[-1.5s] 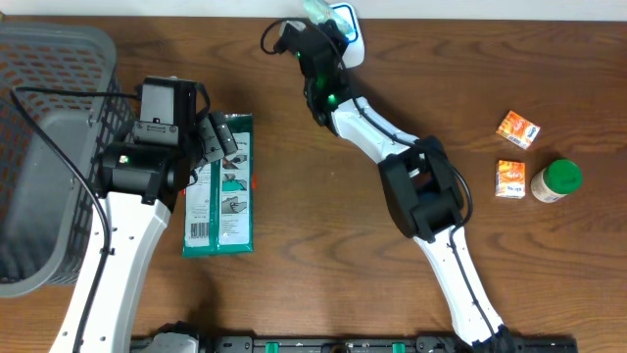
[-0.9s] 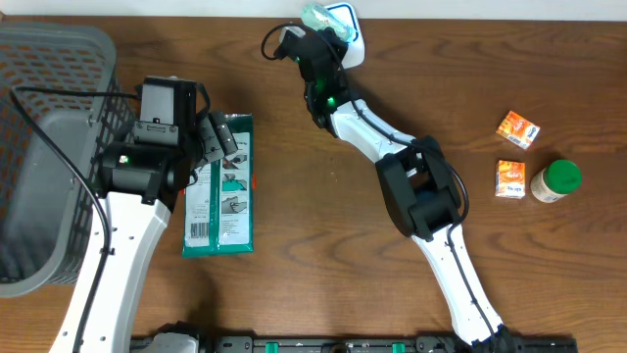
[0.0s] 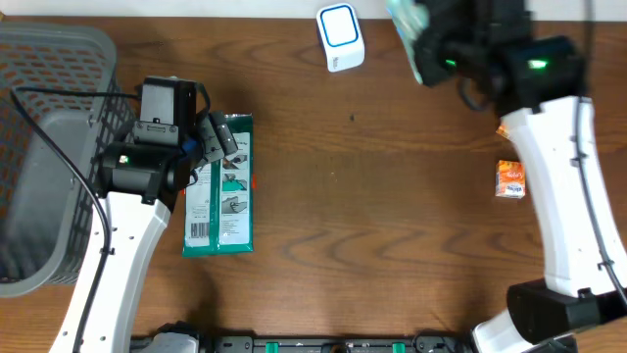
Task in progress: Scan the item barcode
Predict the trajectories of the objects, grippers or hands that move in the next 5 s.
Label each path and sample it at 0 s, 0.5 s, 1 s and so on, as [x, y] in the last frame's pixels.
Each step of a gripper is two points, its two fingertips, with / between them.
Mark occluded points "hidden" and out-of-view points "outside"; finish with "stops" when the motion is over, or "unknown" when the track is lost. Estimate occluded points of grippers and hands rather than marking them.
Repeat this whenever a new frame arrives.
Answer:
mint green wipes pack: [411, 37] [439, 105] [467, 169] [492, 169] [479, 167] [478, 167] [481, 170] hidden hidden hidden hidden
robot's right gripper: [422, 45]/[422, 45] [445, 138]/[445, 138] [465, 162]/[465, 162] [452, 161]/[499, 160] [448, 161]/[483, 160] [430, 143]/[437, 143] [448, 165]/[454, 165] [477, 170]/[481, 170] [441, 133]/[464, 136] [381, 136]/[410, 131] [320, 168]/[362, 155]

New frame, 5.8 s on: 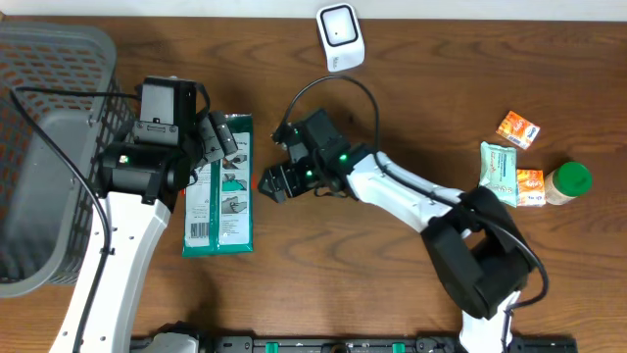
large green and white 3M packet: [218, 185] [218, 185] [216, 186] [211, 187] [209, 187] [208, 187] [243, 209] [272, 233] [301, 258] [330, 282] [328, 284]
robot's right gripper: [260, 187]/[288, 175] [247, 203]/[271, 195] [220, 218]/[240, 210] [220, 212]/[238, 208] [220, 203]/[238, 206] [225, 205]/[225, 205] [243, 217]/[243, 217] [353, 212]/[353, 212] [373, 236]/[373, 236] [350, 273]/[350, 263] [342, 267]/[346, 236]

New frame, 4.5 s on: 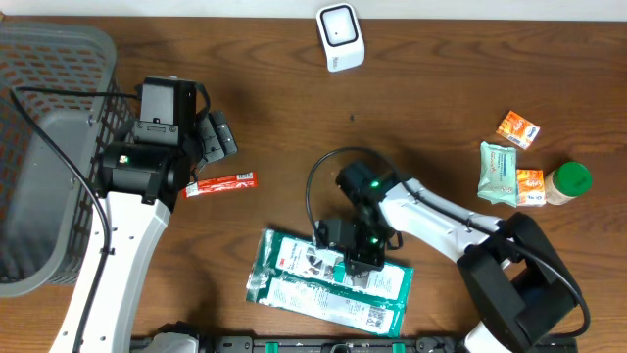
large green and white 3M packet: [330, 282] [328, 284] [325, 286] [324, 290] [323, 296] [322, 301] [315, 272] [314, 253] [333, 221] [347, 169] [352, 115]
robot's right gripper: [350, 273]/[350, 263] [342, 267]/[346, 236] [345, 258]/[351, 231] [343, 279]/[344, 268] [334, 310]/[334, 300] [336, 307]/[336, 306] [331, 279]/[331, 279] [323, 261]/[323, 261] [338, 235]/[338, 235] [377, 194]/[377, 194] [392, 170]/[392, 170]

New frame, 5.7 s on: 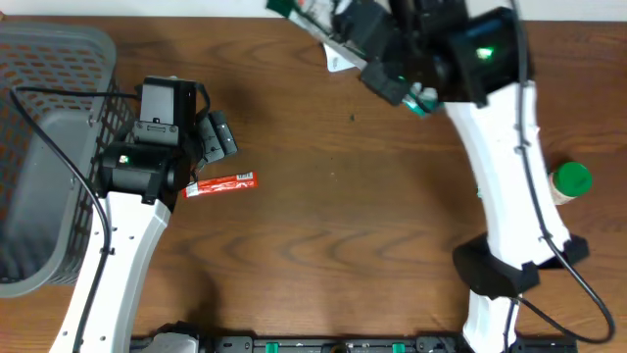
large green and white 3M packet: [358, 39] [292, 22] [286, 2] [291, 17] [324, 35] [374, 53] [417, 84] [449, 133] [450, 166] stops
robot's right gripper: [375, 62]/[375, 62] [325, 29]/[325, 29] outside [306, 27]/[306, 27] [305, 30]/[305, 30] [363, 36]/[363, 36] [435, 100]/[435, 100] [465, 151]/[465, 151] [452, 166]/[493, 174] [461, 122]/[504, 136] [345, 104]/[368, 111]

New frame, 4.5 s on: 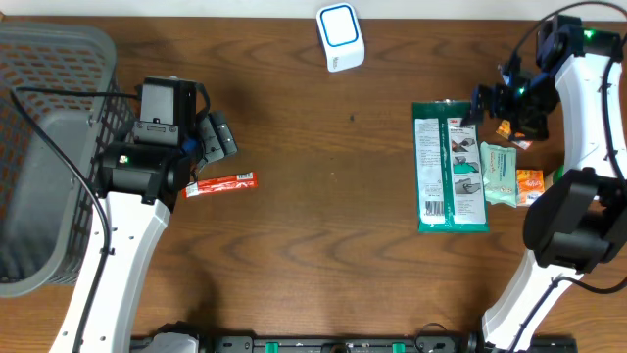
red stick sachet: [220, 184] [220, 184] [220, 184] [220, 184] [220, 186] [220, 192] [218, 198] [222, 198] [225, 198] [264, 194] [302, 190]
robot's right gripper: [461, 122]/[504, 136] [345, 104]/[368, 111] [242, 150]/[261, 156] [224, 145]/[246, 155] [227, 158]/[227, 158] [253, 191]/[253, 191] [246, 181]/[246, 181] [227, 192]/[227, 192] [241, 202]/[241, 202] [329, 197]/[329, 197] [351, 155]/[351, 155]

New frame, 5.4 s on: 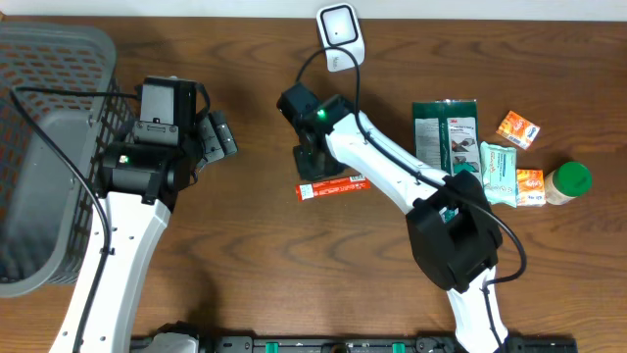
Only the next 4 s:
red stick sachet: [333, 187] [341, 194] [350, 197] [358, 196] [364, 196] [370, 195] [360, 186] [349, 177] [338, 169]
robot's right gripper: [313, 173]/[322, 171] [304, 208]/[315, 206] [331, 209]/[340, 206] [350, 189]/[361, 187] [354, 212]/[362, 211] [378, 205]/[378, 205] [382, 166]/[382, 166] [374, 172]/[374, 172] [360, 187]/[365, 185]

